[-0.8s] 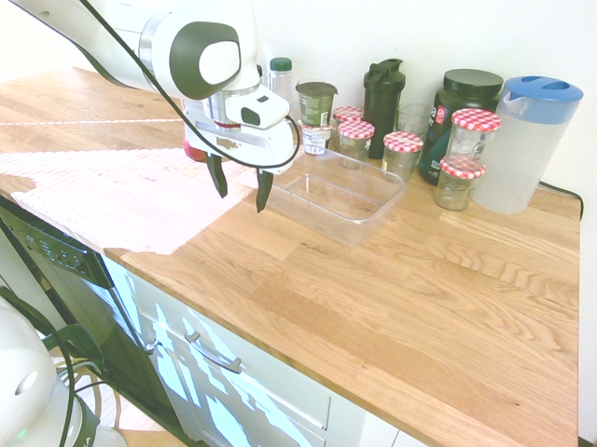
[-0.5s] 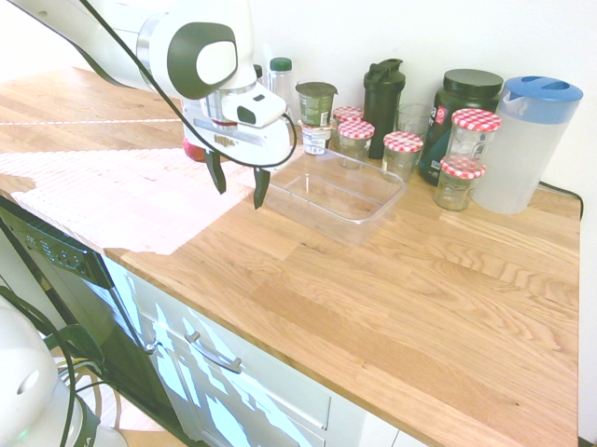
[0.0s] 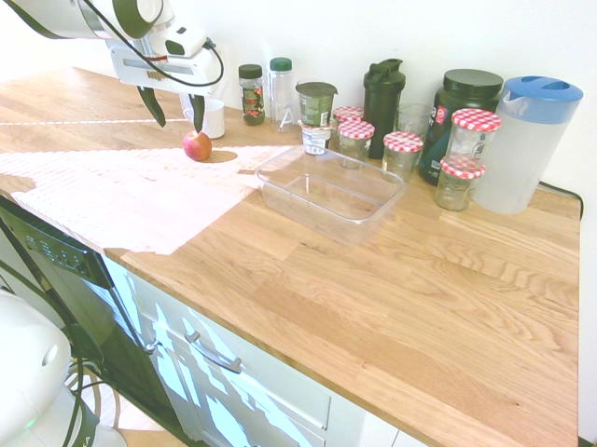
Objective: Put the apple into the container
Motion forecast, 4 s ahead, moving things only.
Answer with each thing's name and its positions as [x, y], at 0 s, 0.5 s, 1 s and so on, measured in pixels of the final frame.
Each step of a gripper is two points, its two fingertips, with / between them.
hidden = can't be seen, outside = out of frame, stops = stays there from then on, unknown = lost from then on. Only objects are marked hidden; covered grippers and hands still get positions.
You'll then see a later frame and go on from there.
red apple: [197, 146] [197, 146] [196, 146] [195, 141] [229, 109] [278, 126] [320, 169] [324, 182] [327, 191]
gripper: [201, 129]/[168, 124] [212, 138]/[182, 137] [215, 142]/[186, 141] [211, 145]/[188, 144] [237, 96]/[213, 94] [319, 113]/[292, 108] [339, 175]/[313, 165] [342, 192]/[317, 182] [347, 192]/[323, 182]

